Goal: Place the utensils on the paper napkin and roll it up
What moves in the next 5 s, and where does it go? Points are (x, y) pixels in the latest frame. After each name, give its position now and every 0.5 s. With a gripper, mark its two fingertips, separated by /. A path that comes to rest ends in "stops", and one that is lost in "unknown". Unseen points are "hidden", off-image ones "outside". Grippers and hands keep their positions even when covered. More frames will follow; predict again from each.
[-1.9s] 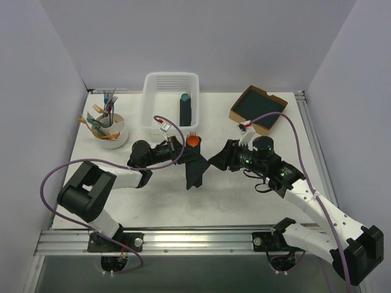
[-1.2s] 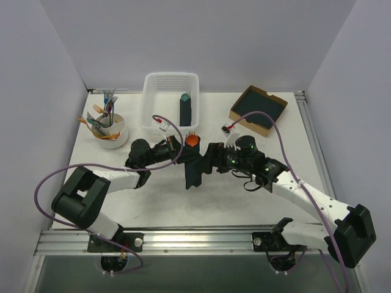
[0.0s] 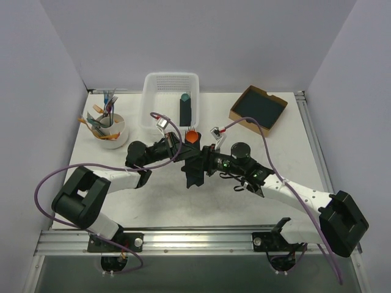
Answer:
robot's right gripper: (182, 170)/(187, 167) (182, 175)/(185, 173) (184, 179)/(185, 178) (184, 182)/(186, 181) (190, 181)/(198, 176) (204, 164)/(212, 162) (200, 163)/(203, 162) (199, 159)/(202, 159) (196, 159)/(199, 158) stops

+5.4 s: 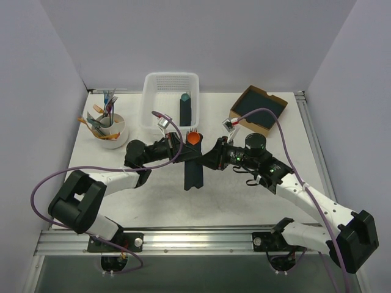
dark napkin roll with orange spoon: (194, 160) (193, 160) (193, 160) (193, 159) (190, 151) (189, 149) (188, 147) (187, 147) (184, 144) (176, 131) (172, 122)
robot's left gripper: (202, 154)/(202, 154) (202, 155)/(202, 155) (203, 153)/(201, 154) (201, 151)/(199, 154) (201, 151)/(198, 154) (200, 154)/(198, 154) (199, 155)/(198, 155) (198, 154)/(198, 154) (195, 152)/(195, 153) (184, 134)/(185, 134) (181, 128)/(182, 128)
robot's right gripper: (196, 162)/(197, 161) (196, 163)/(196, 163) (196, 164)/(196, 164) (195, 163)/(195, 163) (191, 153)/(191, 153) (190, 151)/(190, 151) (190, 149)/(190, 149) (191, 149)/(191, 149) (196, 141)/(200, 139) (196, 128)/(206, 129) (192, 122)/(203, 124)

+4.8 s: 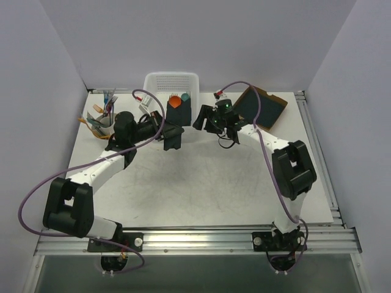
dark napkin roll with orange spoon: (173, 123) (170, 120) (169, 120) (172, 118) (180, 121) (182, 126) (183, 128) stops
dark napkin roll with teal spoon: (185, 110) (185, 110) (187, 114) (193, 123) (196, 131) stops
white plastic basket: (170, 103) (170, 103) (171, 108) (177, 116) (181, 124) stops
robot's left gripper: (183, 129)/(184, 129) (178, 127)/(179, 126) (178, 128)/(179, 127) (180, 123)/(181, 122) (186, 128)/(187, 127) (188, 134)/(190, 133) (188, 132)/(190, 132) (189, 135)/(191, 134) stops
robot's right gripper: (193, 125)/(204, 127) (192, 117)/(199, 119) (196, 121)/(198, 121) (204, 133)/(205, 134) (204, 143)/(205, 144) stops

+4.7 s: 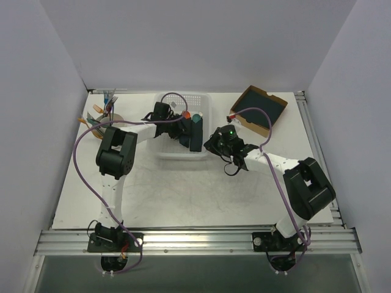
robot's left gripper: (190, 136)/(192, 134) (190, 136)/(192, 134) (189, 136)/(193, 134) (188, 136)/(193, 134) (187, 137)/(193, 134) (186, 137)/(192, 134) (185, 137)/(192, 134) (182, 136)/(189, 133) (181, 135)/(191, 132) (175, 134)/(185, 132) (175, 134)/(186, 132)

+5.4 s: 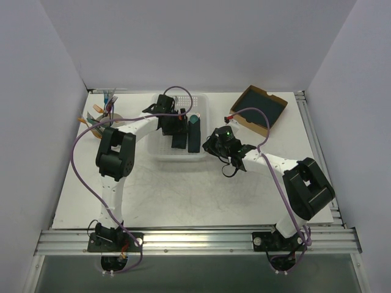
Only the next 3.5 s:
robot's left gripper: (175, 134)/(189, 131) (173, 134)/(190, 132) (167, 133)/(185, 131) (167, 133)/(184, 131) (167, 126)/(184, 124) (157, 119)/(176, 117) (134, 134)/(155, 131) (123, 154)/(142, 152)
robot's right gripper: (203, 146)/(205, 146) (203, 146)/(204, 147) (202, 146)/(204, 147) (202, 147)/(203, 147) (201, 146)/(203, 146) (195, 143)/(213, 149) (209, 130)/(229, 132) (224, 141)/(245, 142)

